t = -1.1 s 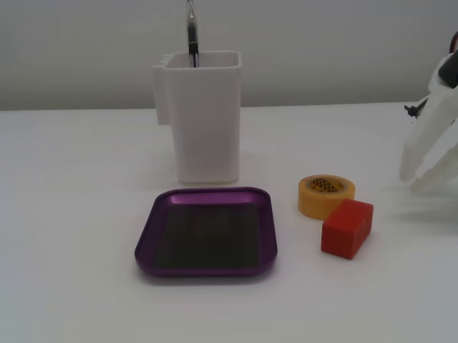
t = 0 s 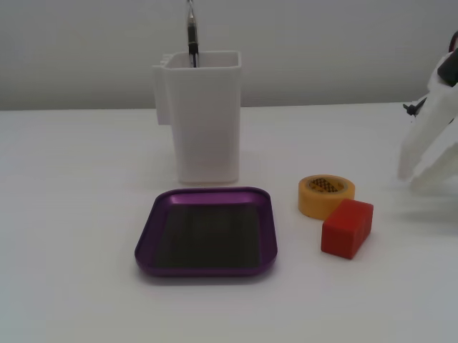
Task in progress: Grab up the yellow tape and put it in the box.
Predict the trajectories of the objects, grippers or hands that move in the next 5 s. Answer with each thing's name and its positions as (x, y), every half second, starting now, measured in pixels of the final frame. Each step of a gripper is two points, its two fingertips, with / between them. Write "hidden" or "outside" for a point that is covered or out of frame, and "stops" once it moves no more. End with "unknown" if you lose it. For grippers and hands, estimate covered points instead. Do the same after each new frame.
yellow tape roll: (326, 197) (326, 197) (326, 197) (326, 197) (326, 197) (326, 173) (326, 135) (326, 96) (268, 119) (222, 149) (220, 199)
white robot gripper: (403, 178)/(411, 189) (398, 174)/(406, 185) (392, 169)/(400, 180) (361, 143)/(387, 157) (343, 167)/(386, 177) (341, 166)/(380, 177) (339, 132)/(367, 151) (336, 97)/(353, 124) (278, 121)/(296, 145) (230, 152)/(251, 171) (227, 197)/(251, 210)

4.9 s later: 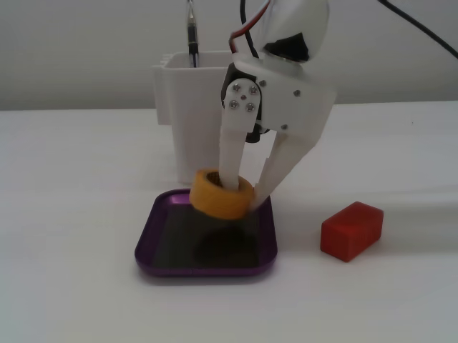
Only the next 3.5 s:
yellow tape roll: (222, 194) (214, 215) stops
white robot gripper: (229, 196)/(251, 209) (217, 203)/(250, 210) outside outside (374, 174)/(406, 194) (387, 185)/(420, 204) (393, 177)/(415, 193) (413, 187)/(420, 195)

